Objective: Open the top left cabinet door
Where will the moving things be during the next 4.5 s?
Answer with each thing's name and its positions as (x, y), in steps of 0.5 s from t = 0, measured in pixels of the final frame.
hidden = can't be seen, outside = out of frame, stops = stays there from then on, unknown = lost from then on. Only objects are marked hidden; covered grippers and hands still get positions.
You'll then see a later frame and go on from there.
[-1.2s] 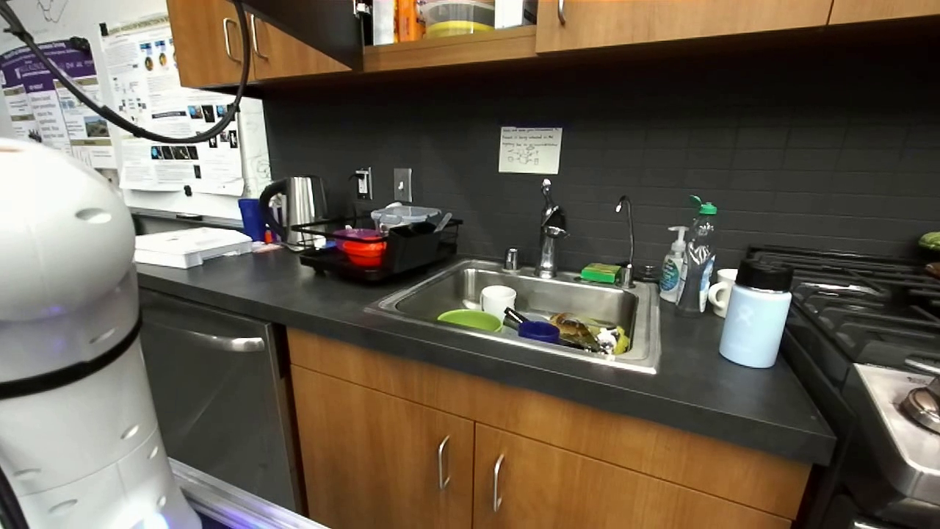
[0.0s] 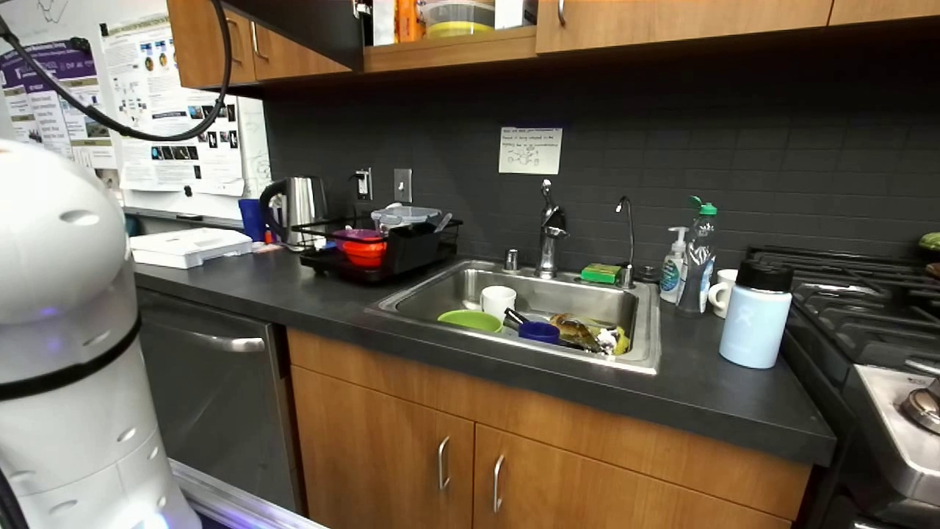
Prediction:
cabinet door with dark inner face: (311, 23) (307, 23) (301, 23) (291, 24) stops

